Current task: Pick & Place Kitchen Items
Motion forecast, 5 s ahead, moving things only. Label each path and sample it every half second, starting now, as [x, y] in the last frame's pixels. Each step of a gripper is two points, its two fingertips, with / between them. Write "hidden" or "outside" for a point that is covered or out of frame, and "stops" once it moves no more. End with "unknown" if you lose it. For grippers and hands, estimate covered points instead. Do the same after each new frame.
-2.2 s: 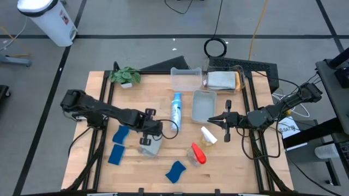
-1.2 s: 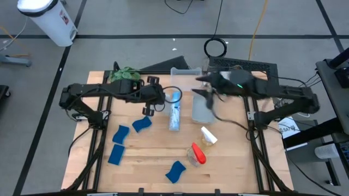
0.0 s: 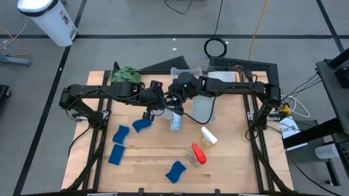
grey cloth: [164, 106] [167, 103] [202, 80] [221, 66] [217, 69] [218, 72] [220, 71] [218, 69] [214, 72] [219, 75] [223, 78]
robot's left gripper: [162, 101]/[162, 102] [161, 91]/[161, 94] [155, 76]/[156, 79] stops
robot's right gripper: [165, 102]/[165, 99] [170, 94]/[170, 94] [197, 70]/[197, 70] [233, 63]/[233, 63] [216, 63]/[216, 63] [226, 70]/[226, 70] [231, 66]/[231, 66] [218, 65]/[219, 65] [223, 68]/[223, 68] [230, 70]/[230, 70] [233, 76]/[233, 76]

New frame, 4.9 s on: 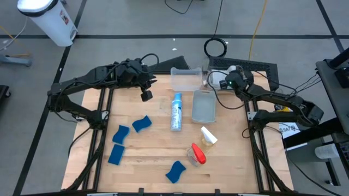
robot's left gripper: [156, 77]/[157, 80] [156, 77]/[157, 80] [156, 77]/[157, 80] [156, 77]/[157, 80] [156, 77]/[157, 80] [156, 77]/[157, 80] [157, 76]/[158, 79] [165, 73]/[166, 76] [167, 85]/[169, 86] [176, 94]/[178, 95] [176, 96]/[180, 99]
robot's right gripper: [233, 75]/[233, 75] [234, 76]/[236, 75] [229, 70]/[236, 69] [214, 77]/[219, 74] [208, 87]/[210, 83] [206, 91]/[208, 86] stops

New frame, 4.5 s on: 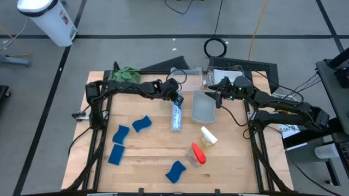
blue-capped spray can: [177, 112] [176, 112] [176, 112] [169, 114] [164, 118] [166, 110] [169, 100] [171, 90] [172, 81] [174, 71] [173, 71]
robot's left gripper: [176, 94]/[178, 95] [176, 96]/[180, 99] [177, 97]/[183, 101] [174, 106]/[178, 110] [175, 110]/[178, 115] [175, 110]/[177, 116] [178, 95]/[181, 101] [177, 65]/[180, 72] [175, 58]/[178, 63] stops

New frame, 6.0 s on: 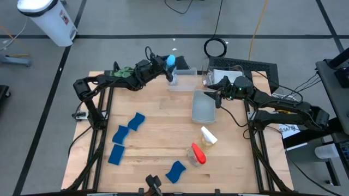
yellowish spray bottle with white trigger: [207, 137] [207, 137] [207, 137] [207, 137] [207, 137] [207, 137] hidden hidden [207, 123] [206, 97] [196, 73]
robot's left gripper: [171, 56]/[177, 64] [167, 54]/[174, 63] [165, 64]/[171, 74] [168, 75]/[173, 85] [167, 79]/[171, 89] stops
robot's right gripper: [205, 91]/[207, 86] [205, 91]/[207, 86] [206, 94]/[208, 89] [211, 110]/[210, 101] [201, 125]/[204, 112] [203, 138]/[207, 128] [205, 140]/[209, 131] [208, 138]/[209, 135] [213, 123]/[214, 121] [215, 95]/[216, 93] [206, 70]/[207, 68]

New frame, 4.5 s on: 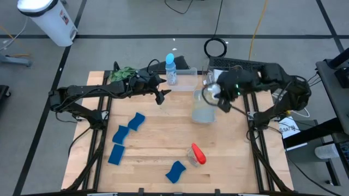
yellowish spray bottle with white trigger: [206, 97] [196, 73] [195, 68] [195, 73] [193, 73] [190, 73] [187, 73] stops
robot's right gripper: [215, 95]/[216, 93] [206, 70]/[207, 68] [208, 59]/[209, 57] [204, 64]/[205, 62] [198, 65]/[199, 63] [195, 70]/[196, 68] [188, 66]/[190, 62] [180, 66]/[183, 60] [190, 57]/[194, 50] [198, 54]/[198, 53] [193, 62]/[193, 62]

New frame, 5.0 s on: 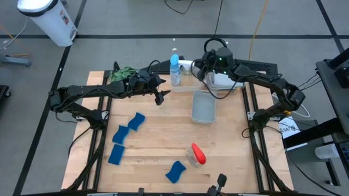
yellowish spray bottle with white trigger: [186, 73] [186, 73] [185, 75] [184, 75] [183, 75] [179, 79] stops
robot's left gripper: [166, 81]/[170, 91] [166, 81]/[170, 91] [166, 81]/[170, 91] [166, 81]/[170, 91] [166, 81]/[170, 91] [166, 81]/[171, 90] [166, 81]/[171, 90] [161, 84]/[165, 94] [161, 80]/[165, 90] [162, 79]/[165, 87] [163, 82]/[164, 84]
robot's right gripper: [193, 62]/[193, 62] [192, 68]/[193, 65] [188, 75]/[191, 67] [186, 73]/[189, 64] [186, 75]/[188, 67] [182, 78]/[185, 68] [182, 79]/[185, 70] [183, 81]/[185, 73] [183, 84]/[185, 75] stops

